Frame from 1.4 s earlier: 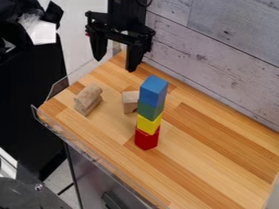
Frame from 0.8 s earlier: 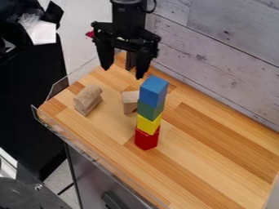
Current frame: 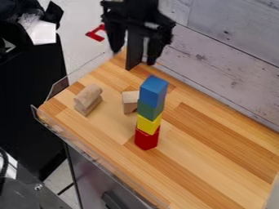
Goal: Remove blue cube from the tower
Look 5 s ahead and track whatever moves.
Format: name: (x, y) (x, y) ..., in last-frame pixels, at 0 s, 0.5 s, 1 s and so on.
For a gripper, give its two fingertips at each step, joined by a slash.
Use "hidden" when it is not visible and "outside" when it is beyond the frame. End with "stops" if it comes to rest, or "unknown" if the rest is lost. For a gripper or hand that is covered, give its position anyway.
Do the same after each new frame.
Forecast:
blue cube: (153, 91) (153, 91) (153, 91) (153, 91) (153, 91) (152, 91) (151, 88) (148, 61) (137, 60) (137, 73) (140, 79)
black robot gripper: (116, 52)/(150, 64) (126, 58)/(161, 74) (132, 72)/(165, 88) (134, 75)/(168, 91) (135, 79)/(168, 95) (137, 84)/(165, 97) (140, 84)/(163, 95) (136, 60)/(160, 66) (126, 59)/(149, 63) (126, 72)/(149, 76) (129, 80)/(152, 82)

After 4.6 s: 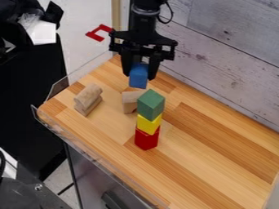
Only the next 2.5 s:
blue cube: (139, 76) (139, 80) (137, 84) (137, 90) stops
black robot gripper: (128, 75)/(150, 79) (128, 81)/(151, 83) (126, 85)/(148, 87) (126, 91)/(149, 92) (125, 92)/(152, 93) (125, 92)/(155, 93)

